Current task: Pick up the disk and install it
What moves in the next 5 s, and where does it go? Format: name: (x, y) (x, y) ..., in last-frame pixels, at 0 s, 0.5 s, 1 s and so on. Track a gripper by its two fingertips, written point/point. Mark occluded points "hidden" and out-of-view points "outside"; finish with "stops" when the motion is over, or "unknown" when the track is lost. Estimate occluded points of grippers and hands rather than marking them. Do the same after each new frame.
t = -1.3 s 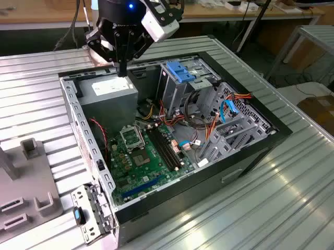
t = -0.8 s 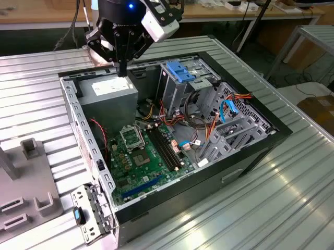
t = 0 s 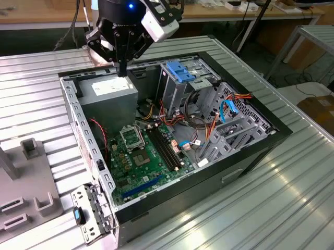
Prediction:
gripper: (122, 75)/(122, 75) (114, 76)/(114, 76) (106, 78)/(106, 78) (89, 81)/(89, 81) (69, 84)/(69, 84) (49, 87)/(49, 87) (26, 91)/(25, 91) (5, 95)/(5, 95) outside outside outside

